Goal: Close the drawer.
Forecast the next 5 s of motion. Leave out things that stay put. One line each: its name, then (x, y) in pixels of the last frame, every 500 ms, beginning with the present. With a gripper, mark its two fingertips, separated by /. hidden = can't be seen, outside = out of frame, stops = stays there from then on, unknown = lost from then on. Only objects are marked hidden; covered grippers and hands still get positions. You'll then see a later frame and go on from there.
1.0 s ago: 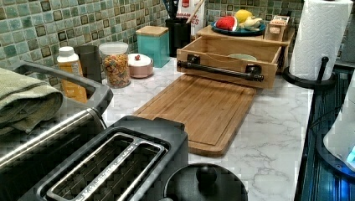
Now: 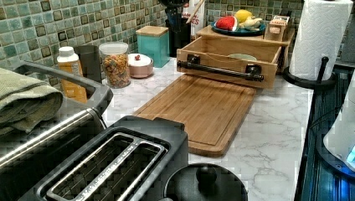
wooden drawer with black handle: (230, 61) (230, 61) (230, 61) (230, 61) (230, 61) (230, 61) (230, 61) (234, 57) (237, 53) (241, 50) (243, 47)
black robot gripper: (176, 32)/(178, 31) (179, 51)/(181, 50) (181, 66)/(183, 64) (190, 77)/(193, 75) (194, 86)/(196, 84) (198, 91)/(200, 90) (210, 90)/(211, 88) (223, 84)/(225, 82) (229, 78)/(230, 76) (230, 69)/(231, 68) (231, 62)/(232, 60)

